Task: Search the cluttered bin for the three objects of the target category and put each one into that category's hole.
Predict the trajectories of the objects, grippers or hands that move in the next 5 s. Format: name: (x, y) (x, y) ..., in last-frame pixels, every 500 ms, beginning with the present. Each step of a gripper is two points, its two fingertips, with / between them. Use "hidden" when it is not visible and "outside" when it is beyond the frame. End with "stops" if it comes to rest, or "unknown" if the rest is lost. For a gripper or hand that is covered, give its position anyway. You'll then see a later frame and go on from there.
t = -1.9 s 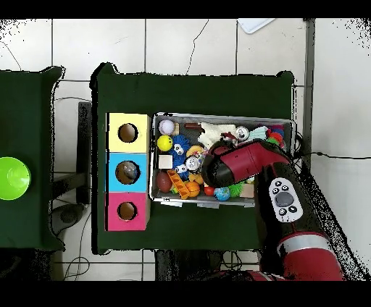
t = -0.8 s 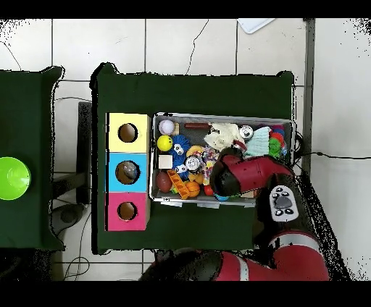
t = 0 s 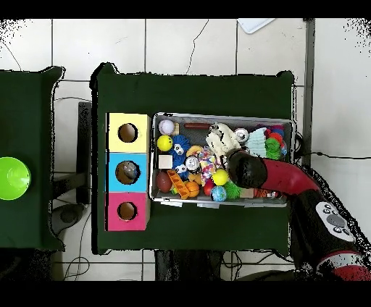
cream knitted cloth: (222, 141) (219, 142) (218, 143) (216, 143) (215, 144) (211, 148) (202, 155) (191, 165) (186, 170) (183, 173) (178, 177)
multicolored dotted cloth: (209, 164) (206, 165) (205, 166) (203, 166) (201, 167) (197, 169) (188, 173) (178, 176) stops
mint knitted cloth: (254, 149) (252, 149) (252, 149) (251, 150) (250, 150) (249, 151) (248, 153) stops
plain yellow ball: (220, 177) (216, 178) (214, 178) (211, 179) (207, 180) (205, 189) (204, 193) hidden hidden hidden hidden
gripper: (233, 152)/(233, 152) (224, 154)/(224, 154) (223, 154)/(223, 154) (220, 156)/(220, 156) (216, 157)/(216, 157) (212, 161)/(212, 161) (204, 166)/(204, 166) (192, 178)/(192, 178) (186, 184)/(186, 184) (184, 186)/(184, 186) (180, 190)/(180, 190)

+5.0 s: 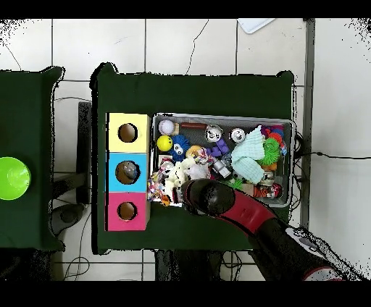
multicolored dotted cloth: (176, 176) (177, 176) (179, 176) (179, 176) (181, 174) (186, 172) (191, 169) (196, 167) (199, 166) (200, 166) (202, 165)
gripper: (179, 190)/(179, 190) (176, 189)/(176, 189) (170, 192)/(180, 189) (172, 189)/(182, 186) (179, 184)/(190, 180) (185, 176)/(196, 172) (191, 166)/(202, 162) (195, 162)/(206, 158) (193, 166)/(205, 161) (200, 152)/(212, 147) (217, 137)/(229, 131)

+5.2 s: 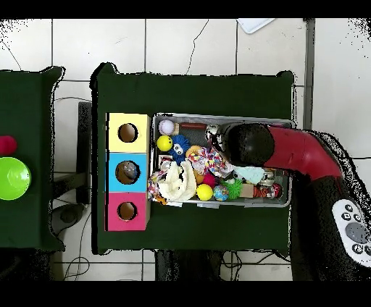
gripper: (222, 136)/(233, 130) (231, 140)/(242, 133) (238, 151)/(247, 144) (239, 156)/(248, 149) (241, 159)/(250, 153) (242, 159)/(251, 153) (245, 158)/(254, 154) (236, 158)/(247, 155) (222, 162)/(232, 159) (220, 159)/(229, 156) (219, 160)/(229, 156)

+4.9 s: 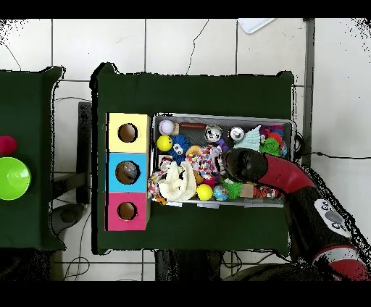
cream knitted cloth: (177, 182) (177, 182) (177, 182) (177, 182) (177, 182) (176, 182) (176, 183) (176, 184) (176, 186) (176, 188) (176, 189)
multicolored dotted cloth: (200, 165) (199, 165) (199, 165) (199, 165) (197, 165) (194, 164) (190, 163) (183, 163) (176, 165) (173, 169) (173, 171)
gripper: (219, 159)/(229, 156) (217, 160)/(227, 156) (217, 161)/(226, 157) (217, 160)/(226, 157) (213, 162)/(222, 162) (208, 161)/(217, 162) (204, 160)/(213, 160) (196, 158)/(204, 159) (186, 164)/(194, 165) (184, 167)/(193, 166) (187, 176)/(197, 173)

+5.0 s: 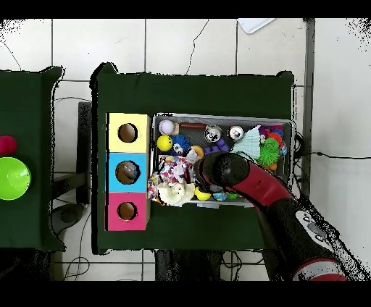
multicolored dotted cloth: (173, 171) (180, 165) (180, 157) stops
gripper: (187, 176)/(197, 173) (196, 181)/(206, 178) (210, 182)/(220, 178) (218, 174)/(228, 169) (225, 161)/(235, 156) (231, 150)/(241, 145) (226, 143)/(235, 136) (221, 147)/(229, 141) (231, 148)/(238, 141) (240, 149)/(248, 142) (244, 148)/(251, 141)

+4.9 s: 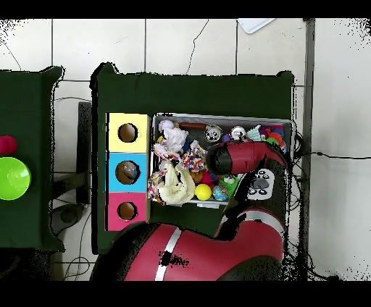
multicolored dotted cloth: (179, 155) (179, 155) (179, 155) (179, 155) (179, 155) (179, 155) (176, 155) (172, 155) stops
mint knitted cloth: (248, 155) (248, 161) (248, 169) (245, 177) (240, 182) (237, 184) (226, 187) (211, 190) (203, 191) stops
gripper: (244, 148)/(251, 141) (248, 146)/(248, 146) (245, 156)/(245, 156) (236, 166)/(236, 166) (230, 171)/(230, 171) (222, 173)/(222, 173) (204, 179)/(204, 179) (189, 179)/(189, 179) (183, 181)/(183, 181) (183, 175)/(188, 174) (186, 168)/(196, 166)

